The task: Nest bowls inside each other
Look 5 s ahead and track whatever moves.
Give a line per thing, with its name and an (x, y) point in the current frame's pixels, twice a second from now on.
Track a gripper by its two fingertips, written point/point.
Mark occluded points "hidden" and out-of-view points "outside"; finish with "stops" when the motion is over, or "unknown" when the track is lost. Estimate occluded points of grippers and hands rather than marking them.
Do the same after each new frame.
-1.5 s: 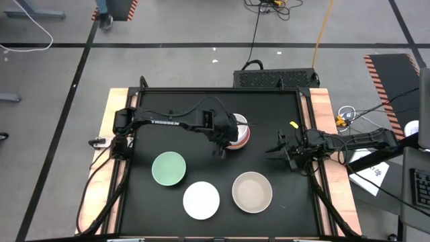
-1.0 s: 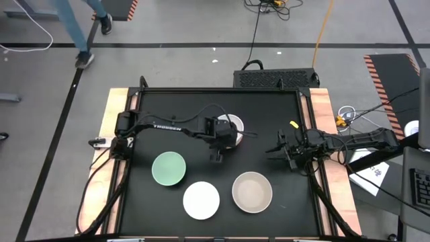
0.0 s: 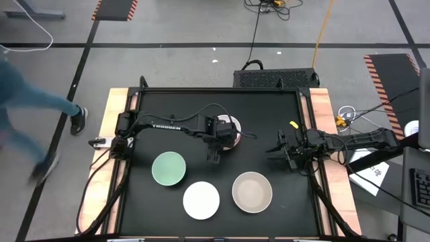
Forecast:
left gripper: (216, 142)/(215, 145) (217, 143)/(216, 145) (218, 143)/(217, 146) (220, 140)/(216, 148) (221, 136)/(216, 150) (222, 134)/(217, 149) (223, 131)/(218, 147) (216, 131)/(210, 147) (199, 131)/(198, 146) (175, 126)/(174, 139) (174, 128)/(172, 140)

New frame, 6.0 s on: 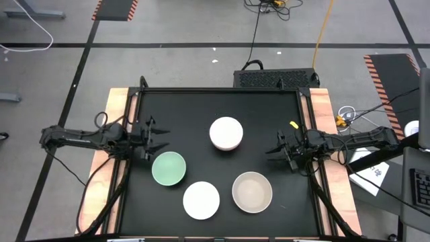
left gripper: (171, 132)/(169, 143) (171, 135)/(170, 147) (171, 138)/(171, 151) stops
right gripper: (265, 153)/(267, 160) (266, 154)/(269, 162) (267, 156)/(270, 165) (270, 163)/(275, 171) (265, 171)/(271, 178) (258, 174)/(263, 180) (255, 171)/(257, 177) (257, 171)/(258, 176) (259, 174)/(259, 181) (264, 170)/(263, 176) (266, 169)/(263, 175)

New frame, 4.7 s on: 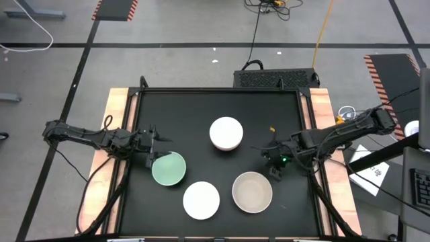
beige bowl: (252, 192) (252, 192) (252, 192) (252, 192) (252, 192) (253, 193) (255, 193) (253, 192) (250, 184) (248, 175) (246, 170)
right gripper: (266, 167)/(264, 173) (266, 170)/(262, 176) (266, 172)/(260, 179) (266, 173)/(260, 180) (266, 173)/(260, 180) (265, 174)/(261, 179) (264, 175)/(262, 179) (263, 174)/(261, 177) (262, 165)/(260, 167) (260, 156)/(258, 159) (258, 150)/(256, 153)

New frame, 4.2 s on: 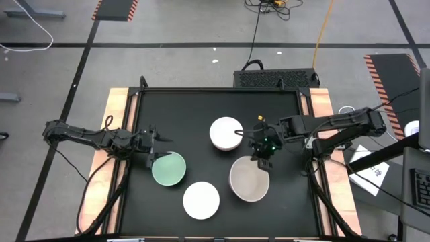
pale pink bowl: (226, 133) (226, 133) (226, 133) (226, 133) (226, 133) (226, 133) (226, 133) (227, 134) (228, 137) (230, 139) (232, 141)
beige bowl: (249, 179) (247, 173) (246, 167) (236, 159) (227, 144) (222, 124) (229, 123) (229, 127) (228, 134) (230, 136) (232, 138)
right gripper: (261, 159)/(259, 162) (259, 154)/(257, 156) (257, 148)/(255, 151) (248, 140)/(246, 143) (238, 126)/(236, 128) (233, 108)/(231, 110) (237, 106)/(235, 109) (238, 110)/(236, 112) (235, 116)/(233, 119) (236, 118)/(234, 121) (237, 120)/(235, 123)

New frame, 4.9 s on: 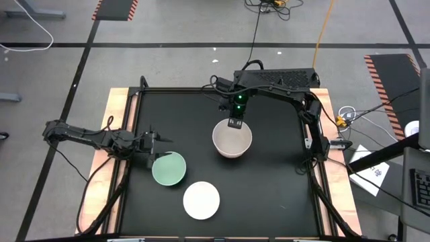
right gripper: (236, 120)/(235, 123) (237, 119)/(234, 124) (237, 118)/(234, 125) (237, 116)/(233, 126) (237, 110)/(236, 120) (236, 108)/(239, 117) (252, 115)/(254, 125) (257, 124)/(259, 133) (263, 133)/(265, 142) (266, 133)/(268, 141) (267, 138)/(269, 146)

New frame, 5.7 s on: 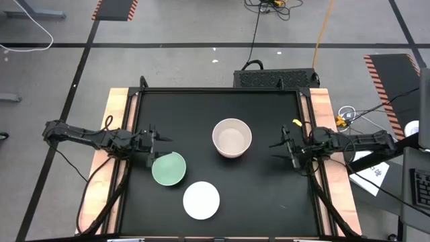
left gripper: (173, 141)/(172, 152) (173, 140)/(172, 152) (172, 137)/(171, 150) (168, 132)/(168, 144) (165, 140)/(166, 150) (163, 148)/(164, 157) (160, 150)/(162, 158) (157, 152)/(163, 160) (156, 154)/(162, 161) stops

